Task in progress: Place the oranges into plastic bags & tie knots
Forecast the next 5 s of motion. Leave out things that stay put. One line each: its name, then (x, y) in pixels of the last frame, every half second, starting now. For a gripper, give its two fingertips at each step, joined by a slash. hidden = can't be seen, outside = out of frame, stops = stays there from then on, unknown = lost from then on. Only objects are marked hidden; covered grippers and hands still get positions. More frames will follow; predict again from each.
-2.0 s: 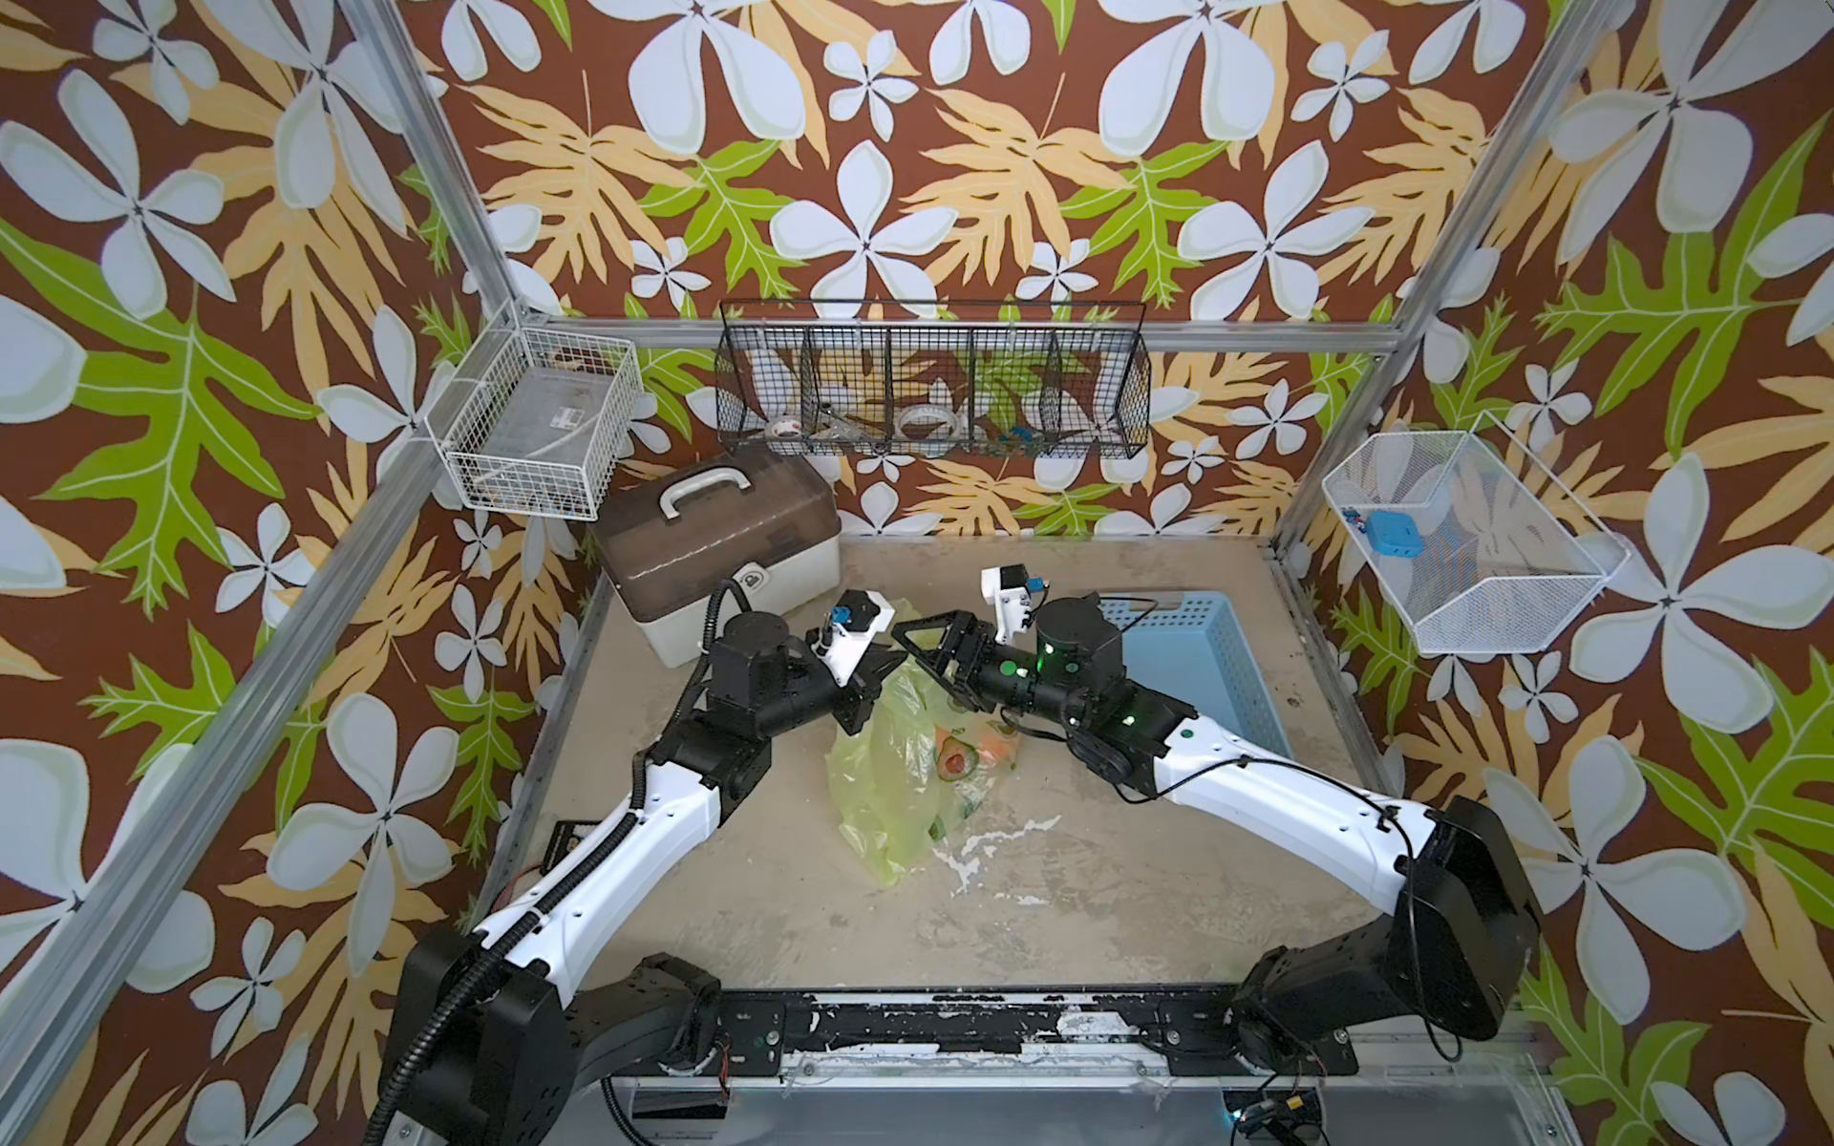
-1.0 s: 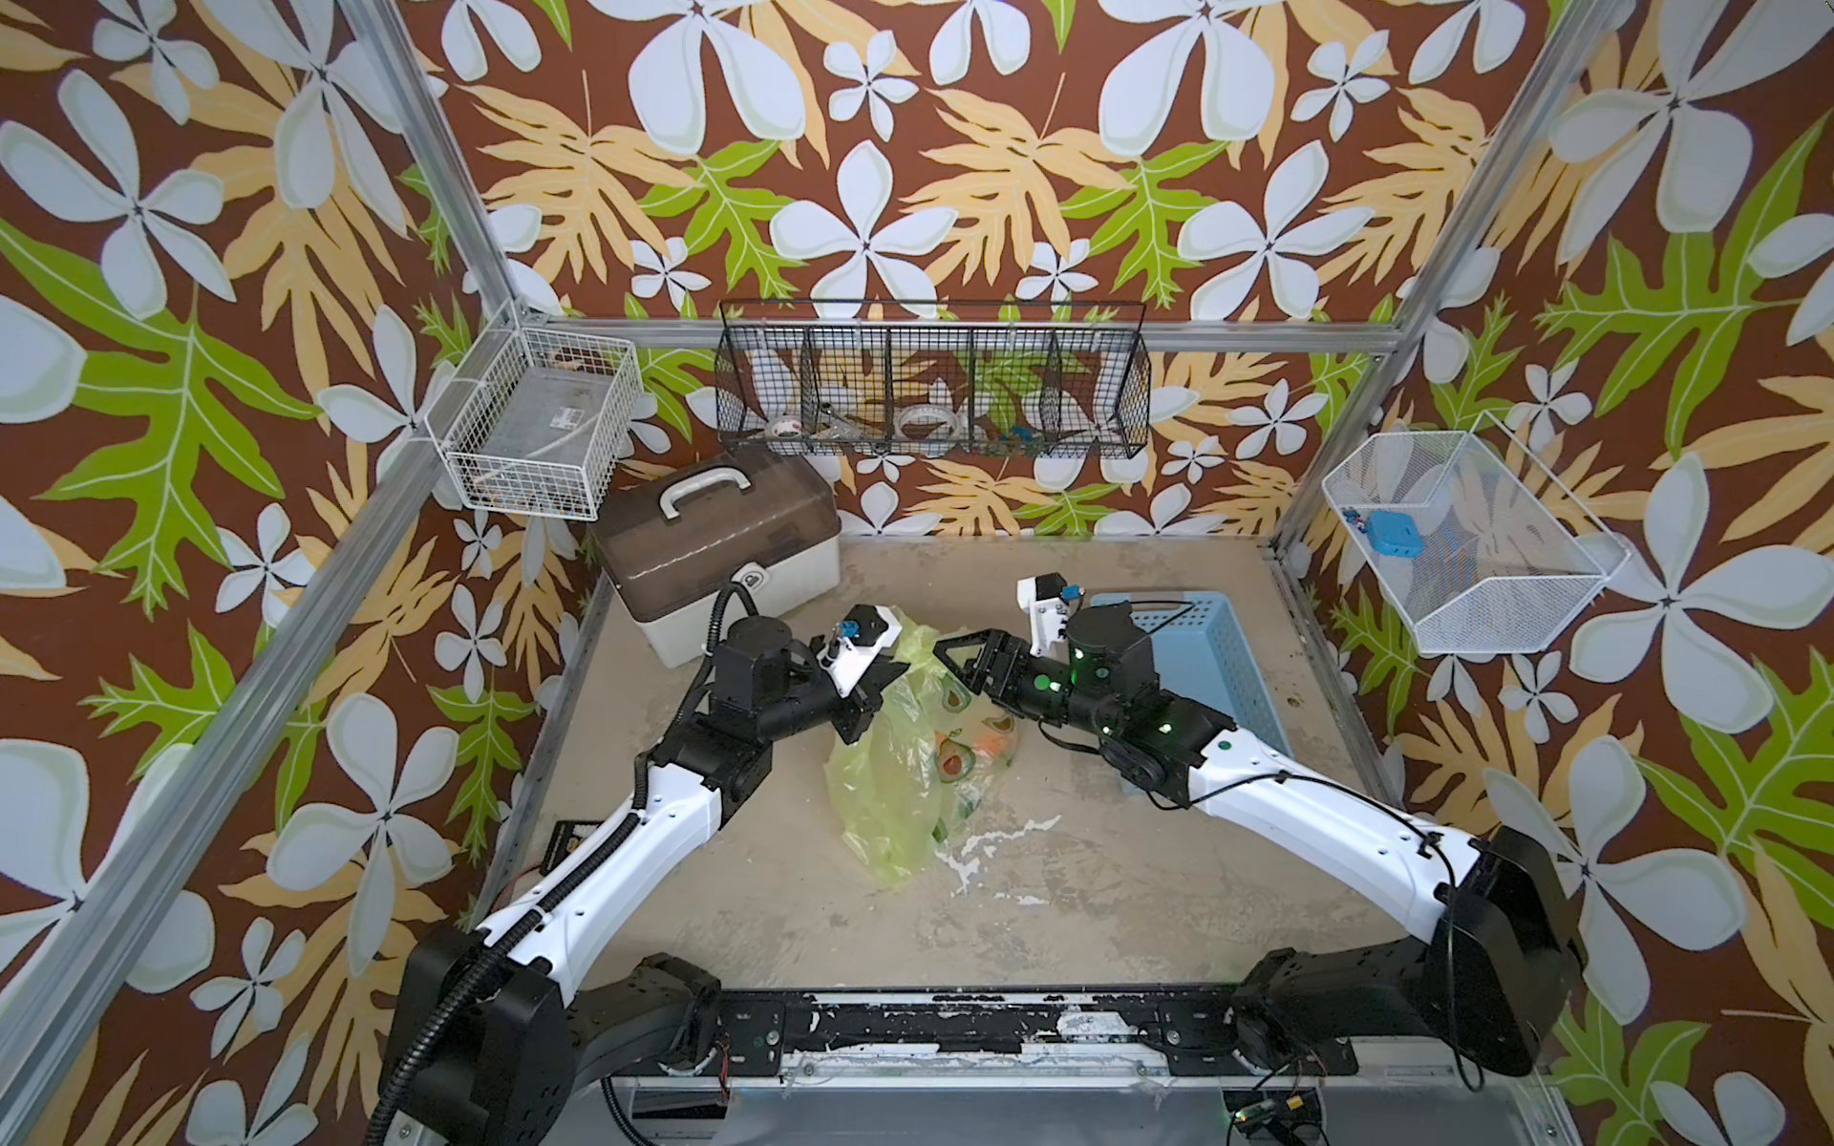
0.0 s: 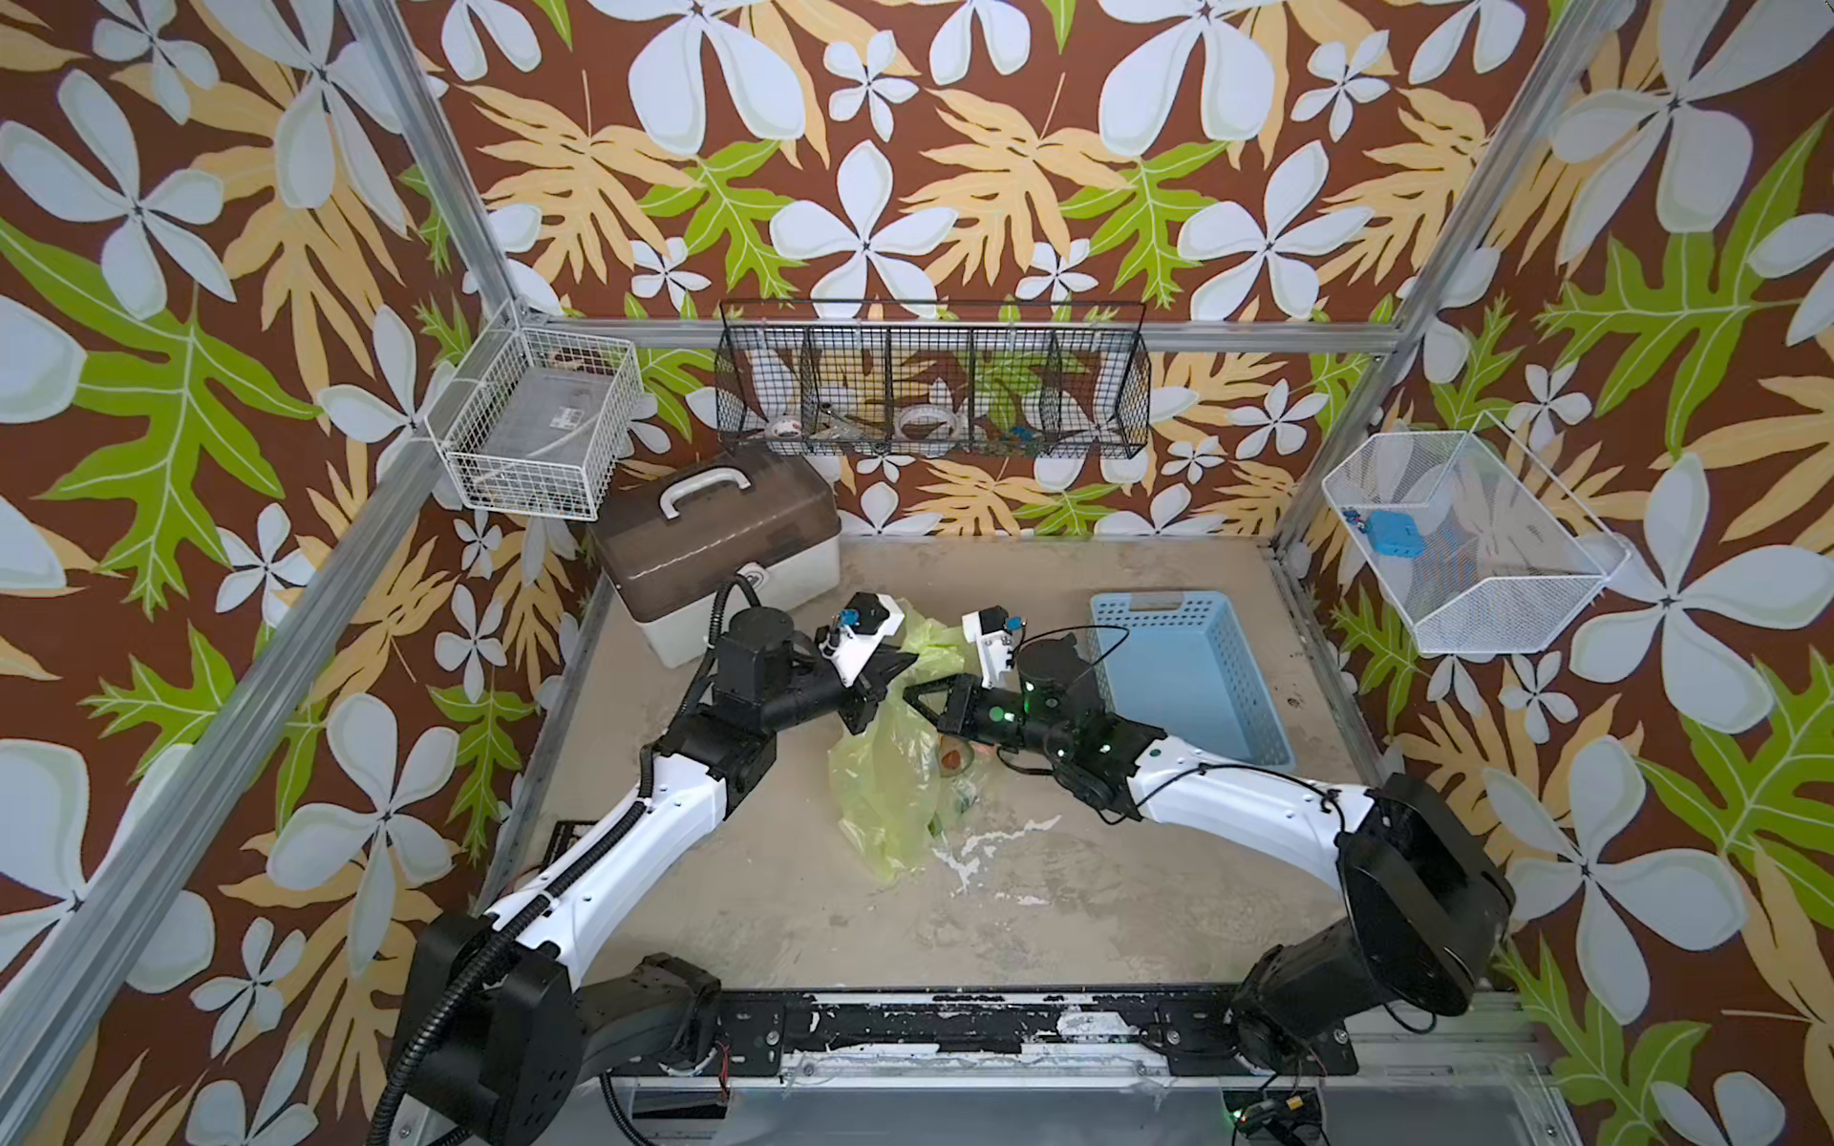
robot's right gripper: (904, 693)/(906, 694) (962, 676)/(980, 680) (950, 669)/(962, 666) (946, 671)/(954, 668) (941, 678)/(943, 677) (912, 667)/(913, 667) (956, 670)/(970, 675) (909, 634)/(920, 655) (911, 650)/(924, 674) (915, 666)/(931, 688) (892, 646)/(908, 670)

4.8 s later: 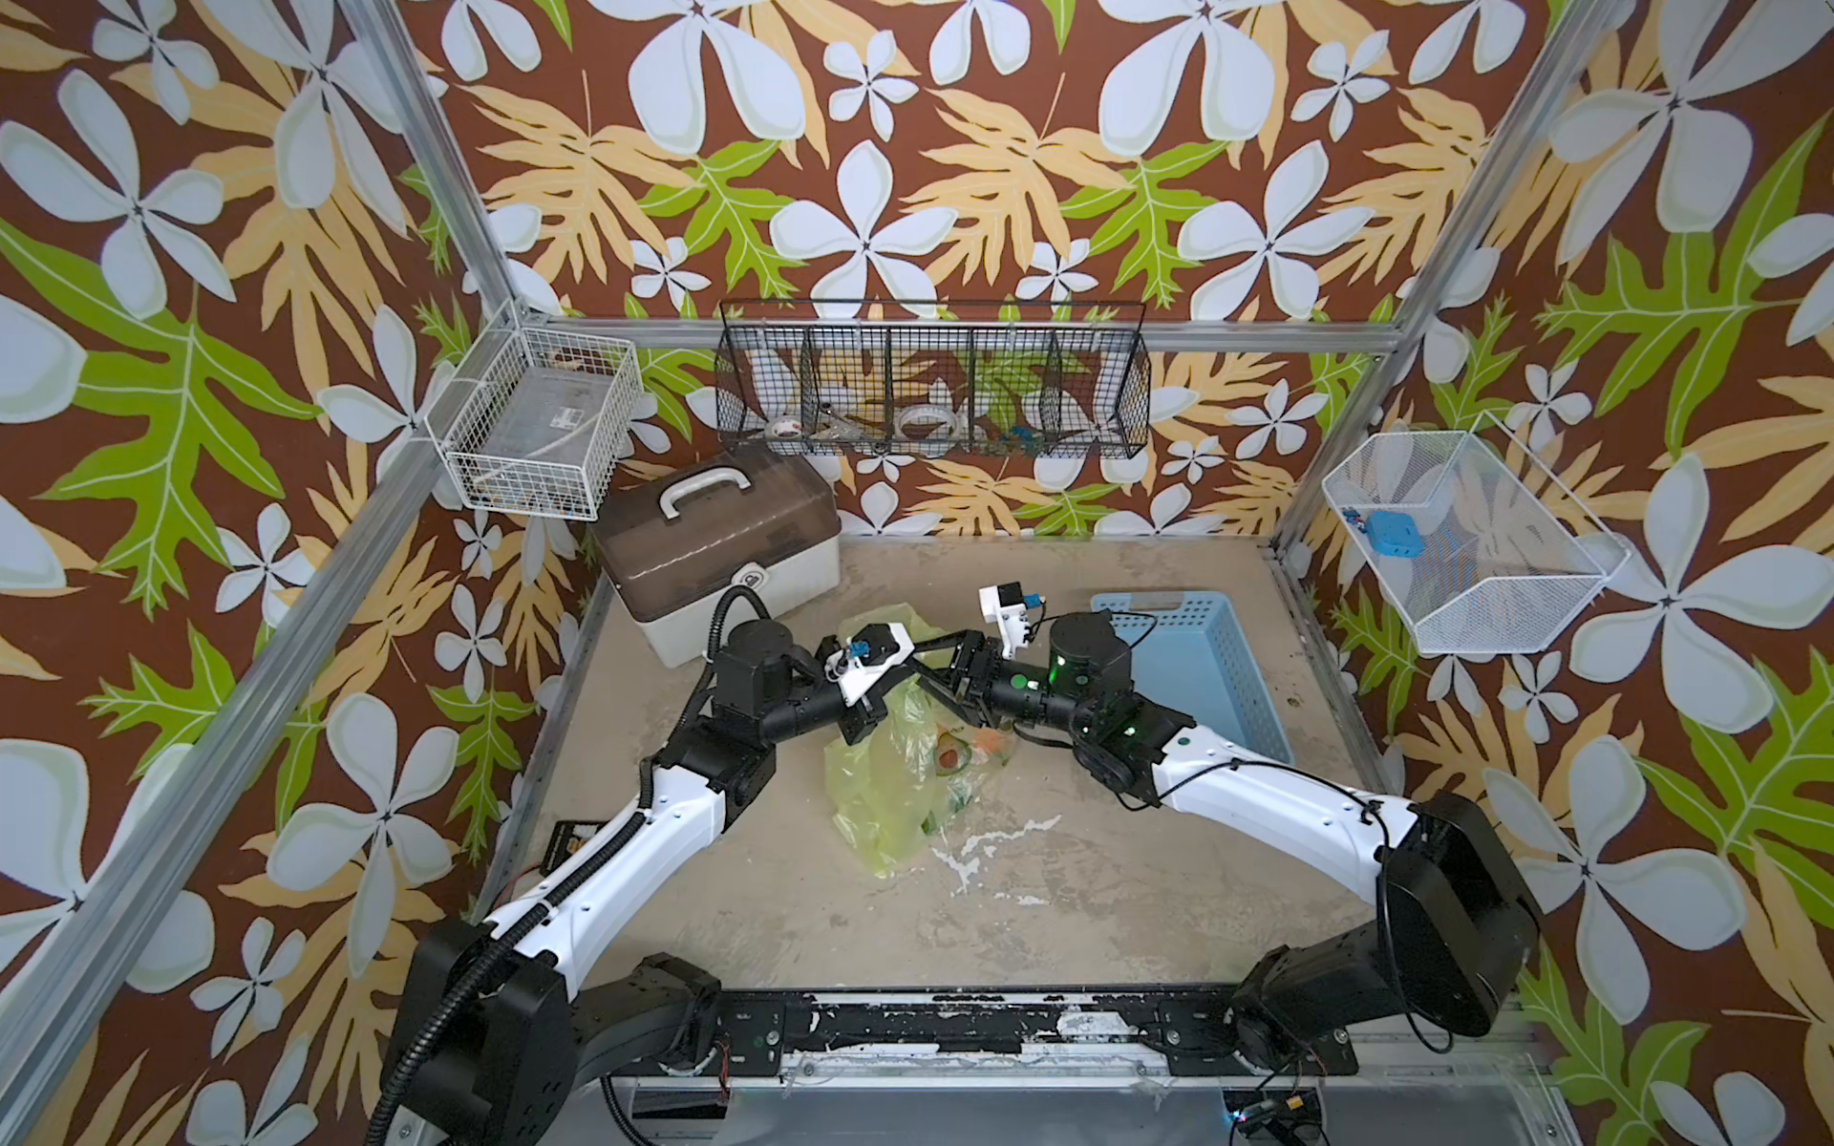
robot's left gripper: (918, 665)/(919, 667) (921, 676)/(922, 678) (929, 684)/(930, 686) (887, 654)/(921, 703) (858, 640)/(891, 668) (904, 648)/(923, 664) (904, 656)/(917, 670) (912, 669)/(923, 676) stops
robot's right gripper: (900, 653)/(916, 677) (887, 644)/(899, 665) (910, 657)/(910, 661) (937, 649)/(937, 649) (926, 676)/(925, 676) (931, 691)/(930, 691) (928, 692)/(928, 692) (926, 692)/(926, 691) (925, 692)/(925, 692) (926, 693)/(924, 690) (939, 688)/(939, 688)

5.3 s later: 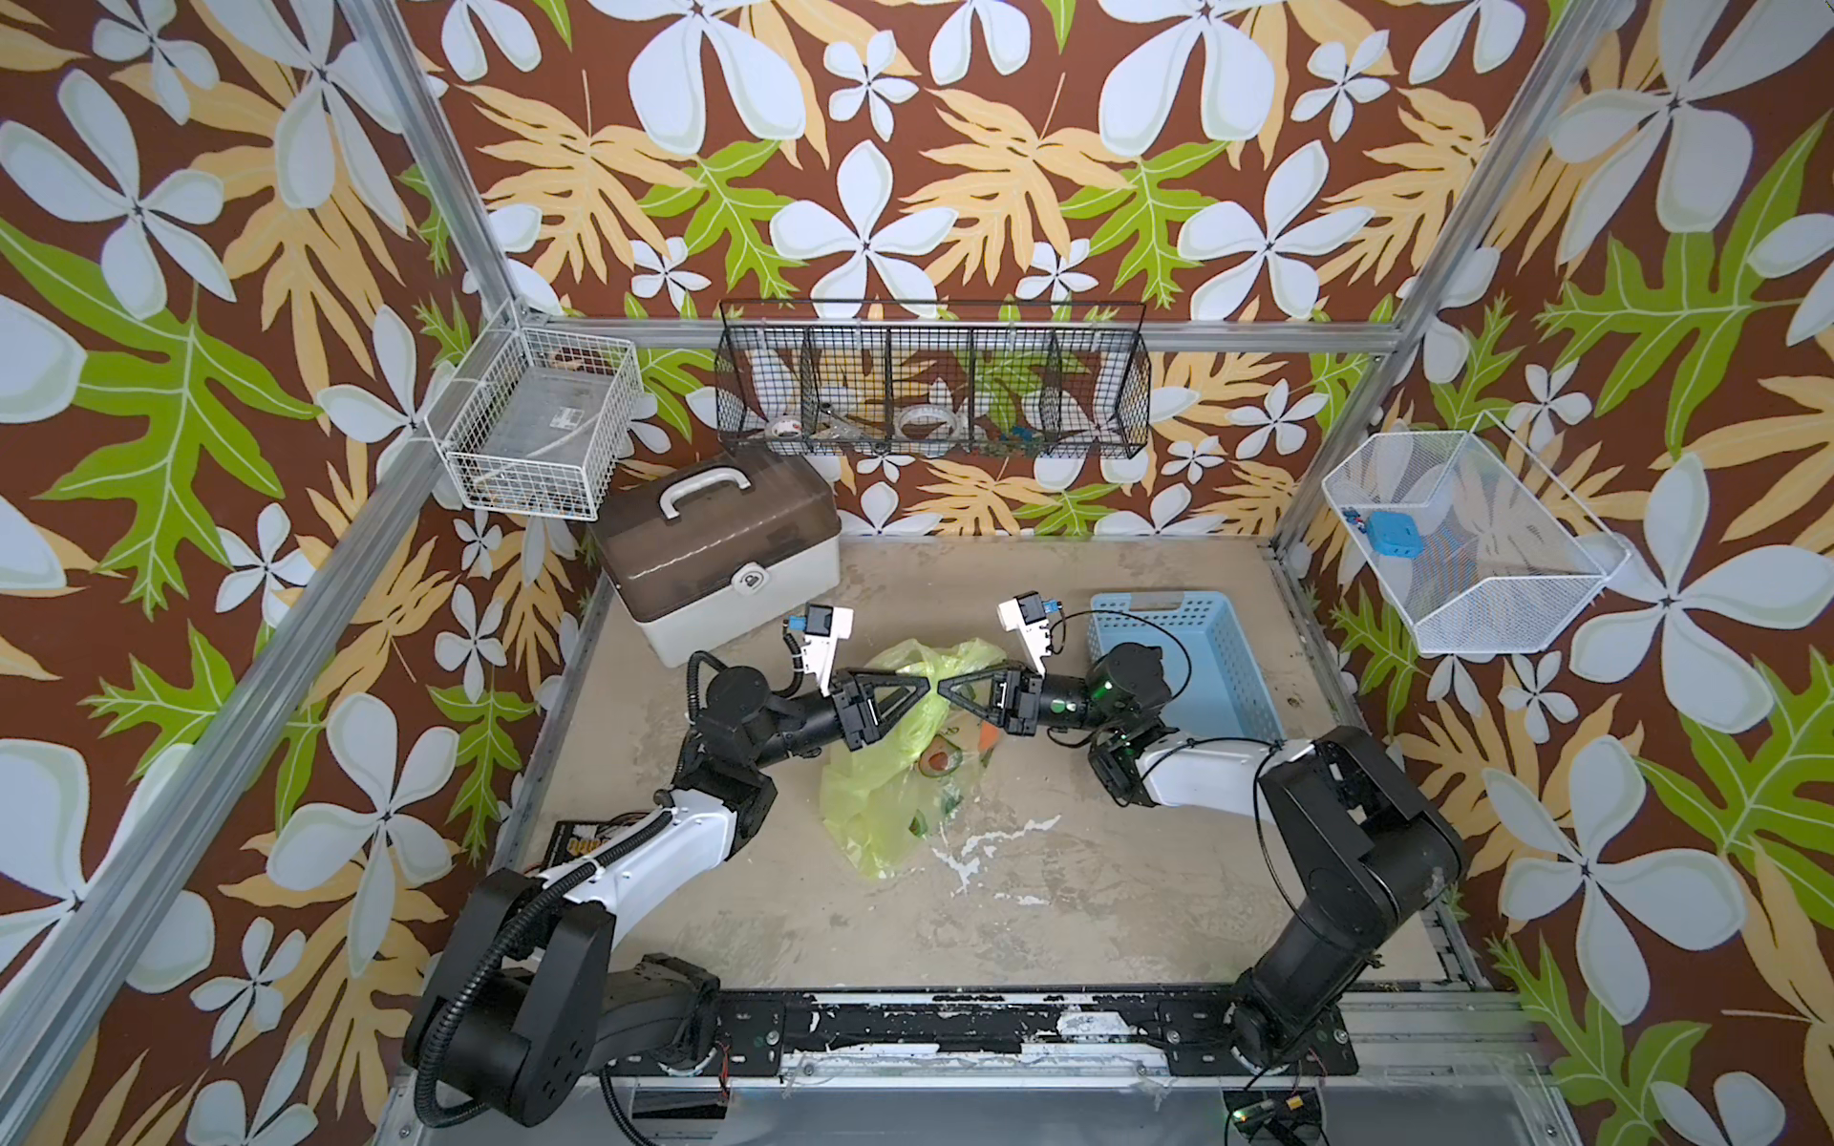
yellow plastic bag with oranges: (906, 753) (906, 753) (904, 752) (900, 751) (900, 751) (900, 748) (900, 750) (908, 757) (920, 766) (947, 749) (979, 723)
robot's left gripper: (916, 676)/(926, 683) (919, 675)/(920, 676) (912, 663)/(913, 663) (913, 681)/(914, 681) (915, 683)/(916, 683) (915, 684)/(916, 684) (915, 683)/(916, 683) (903, 658)/(904, 658) (888, 670)/(889, 670) (873, 650)/(874, 650) (860, 670)/(861, 670)
robot's right gripper: (939, 687)/(939, 686) (939, 689)/(939, 688) (958, 711)/(962, 708) (904, 712)/(911, 710) (918, 752)/(927, 747) (898, 716)/(907, 711) (901, 717)/(901, 717) (941, 739)/(942, 738) (972, 738)/(973, 738) (986, 732)/(988, 732) (1032, 687)/(1034, 688)

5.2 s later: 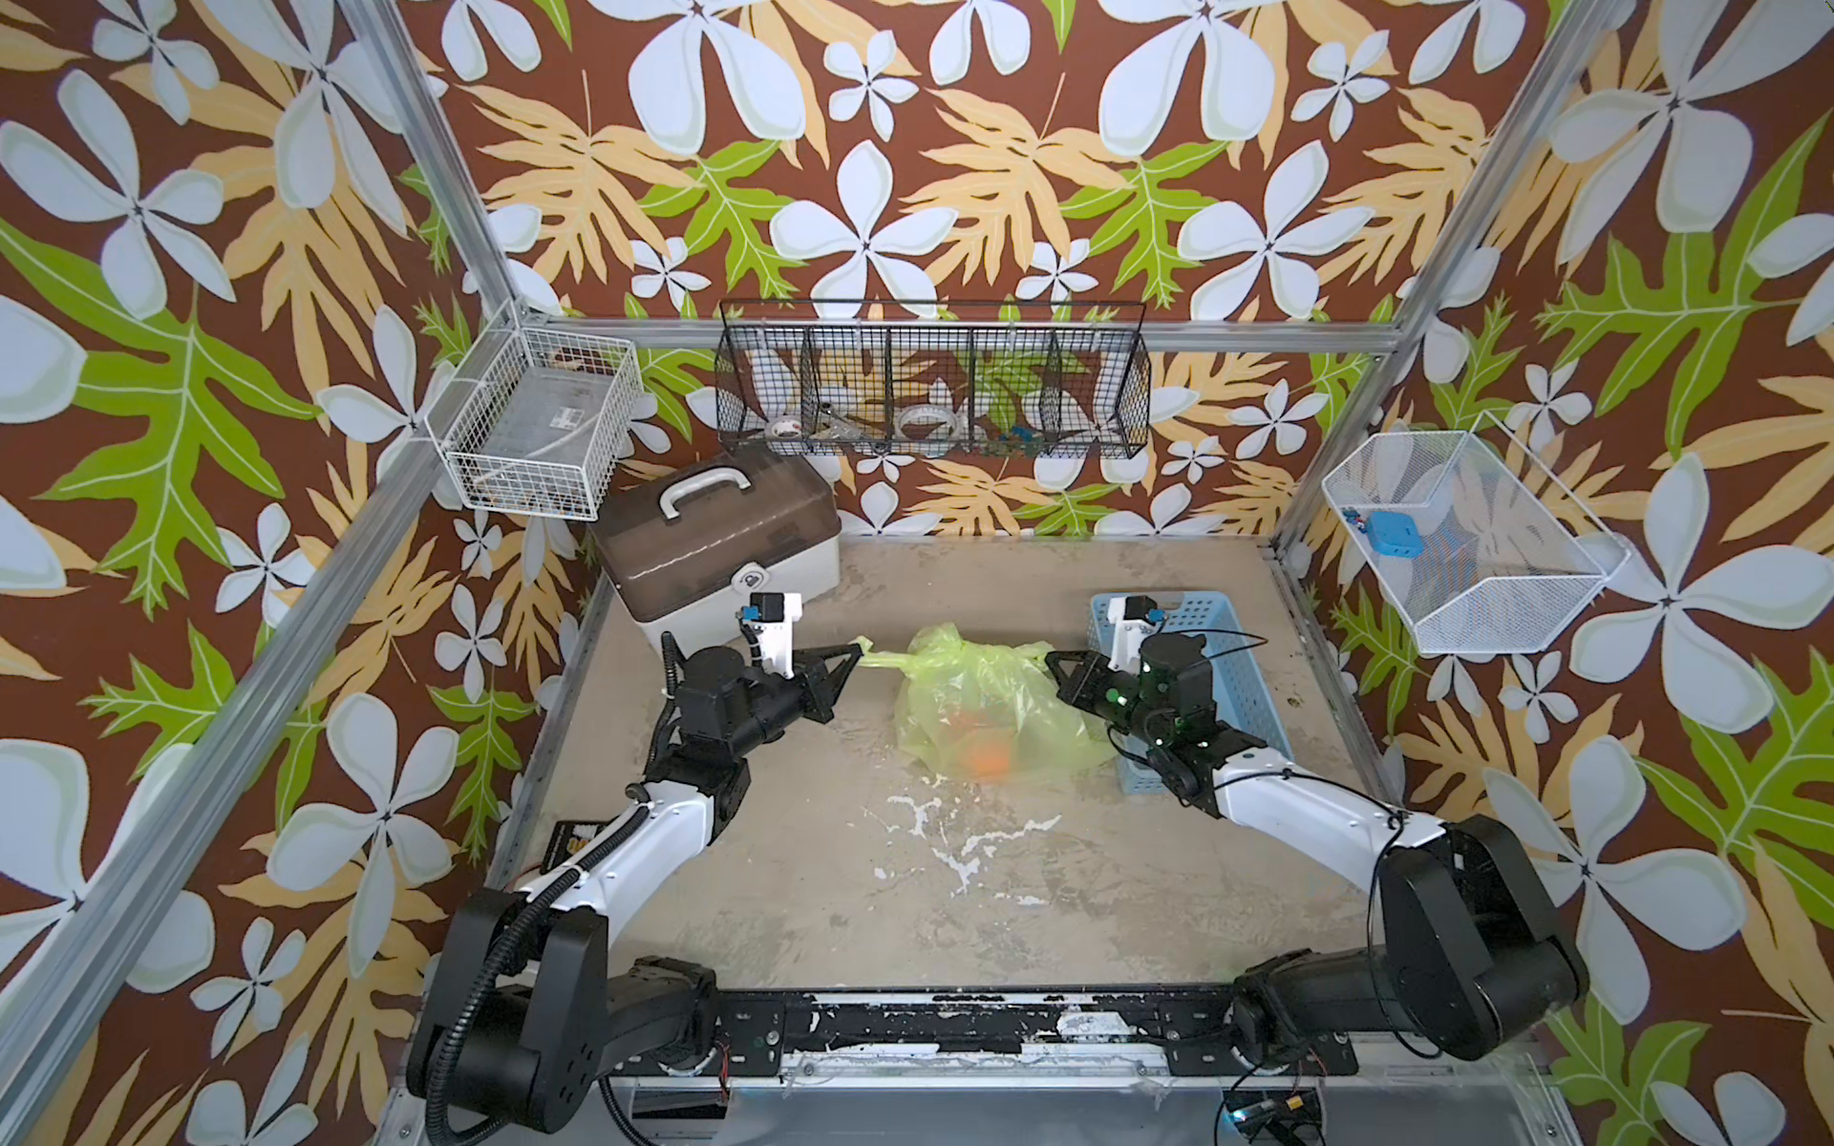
yellow plastic bag with oranges: (994, 711) (957, 722) (974, 759) (977, 762) (981, 755) (990, 741) (994, 734) (997, 733) (991, 751) stops
robot's left gripper: (855, 648)/(857, 648) (837, 625)/(838, 625) (867, 694)/(868, 694) (875, 707)/(876, 707) (877, 708)/(878, 708) (874, 691)/(875, 691) (860, 687)/(862, 688) (856, 690)/(859, 690) (781, 615)/(847, 612) (666, 630)/(742, 615) (678, 717)/(749, 703)
robot's right gripper: (1050, 656)/(1052, 657) (1074, 639)/(1076, 640) (1040, 684)/(1059, 692) (1023, 721)/(1042, 730) (1014, 729)/(1015, 730) (1051, 687)/(1052, 688) (1084, 682)/(1085, 683) (1093, 682)/(1095, 683) (1092, 588)/(1137, 609) (1224, 612)/(1301, 643) (1186, 703)/(1263, 717)

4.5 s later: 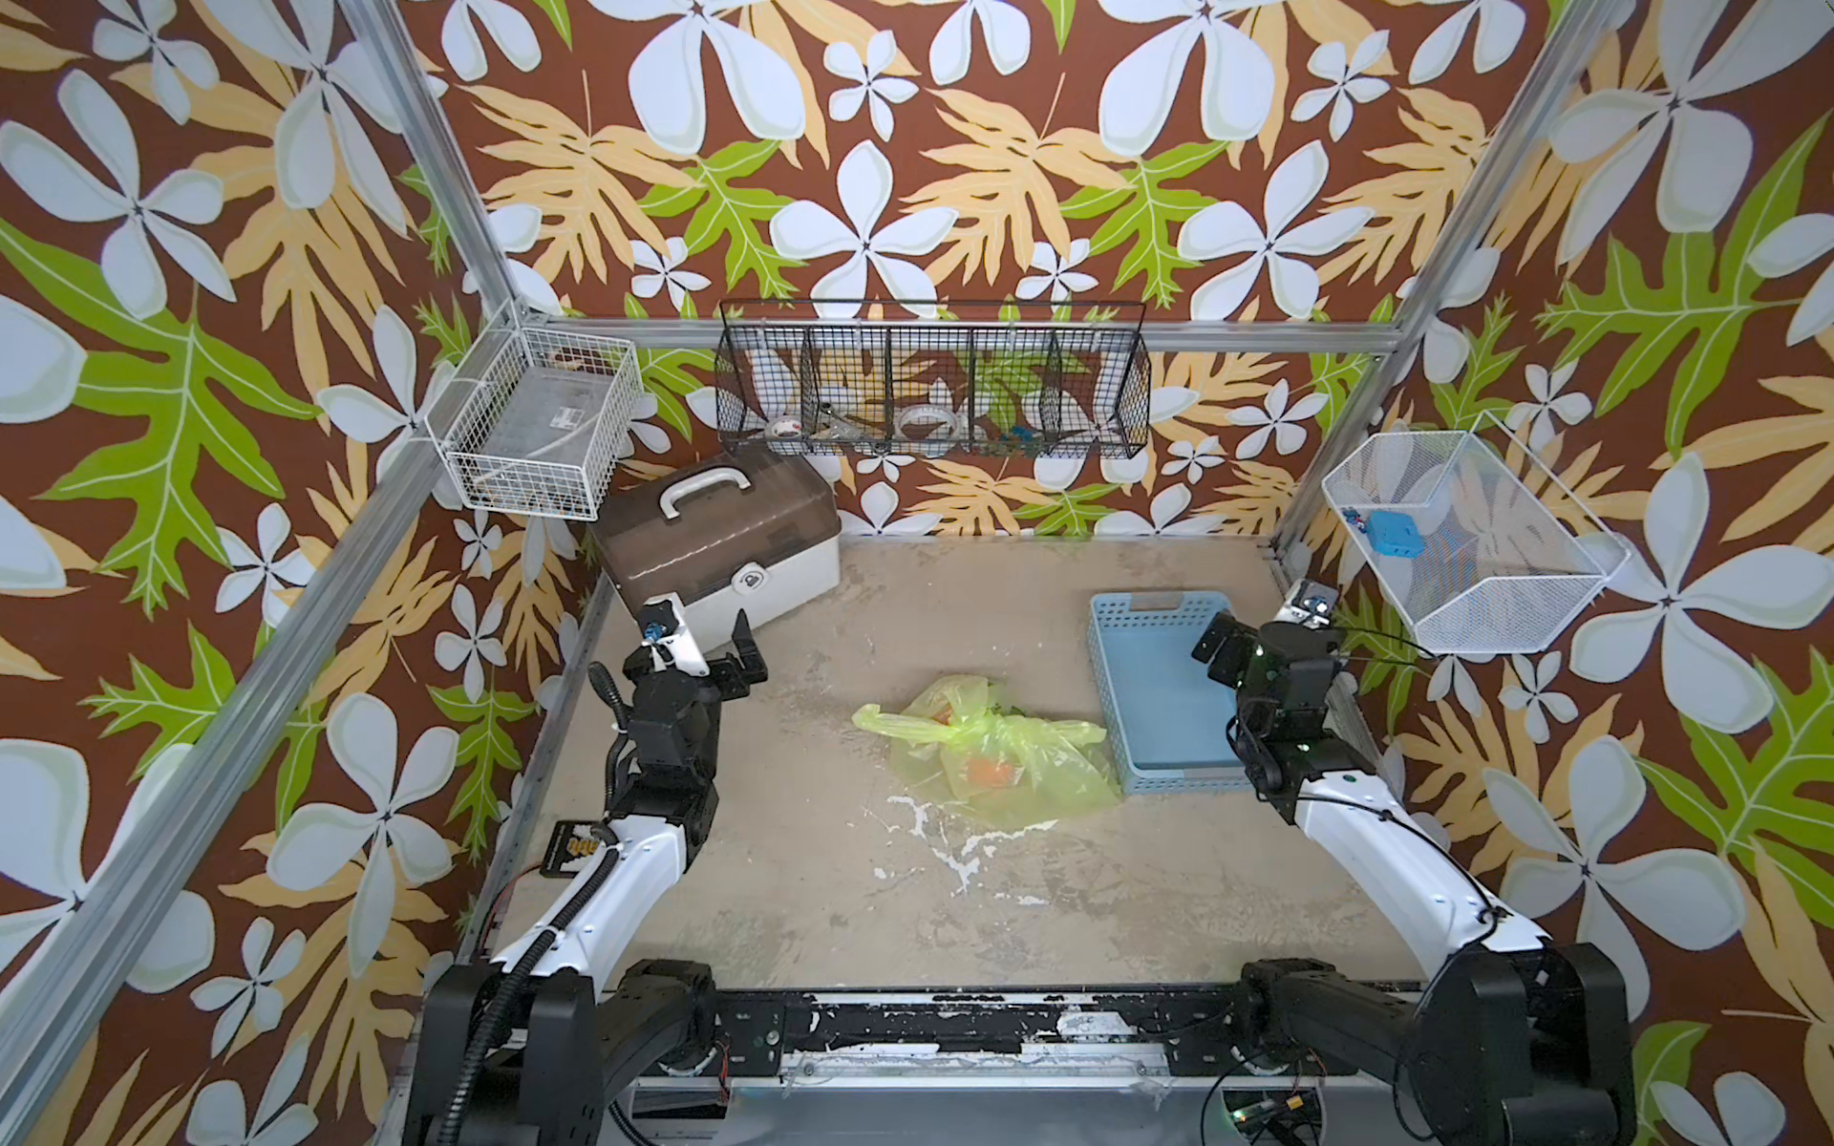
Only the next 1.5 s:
robot's left gripper: (666, 630)/(742, 615) (678, 717)/(749, 703) (694, 702)/(765, 696) (696, 701)/(766, 696)
robot's right gripper: (1224, 612)/(1301, 643) (1186, 703)/(1263, 716) (1184, 696)/(1261, 705) (1180, 694)/(1256, 702)

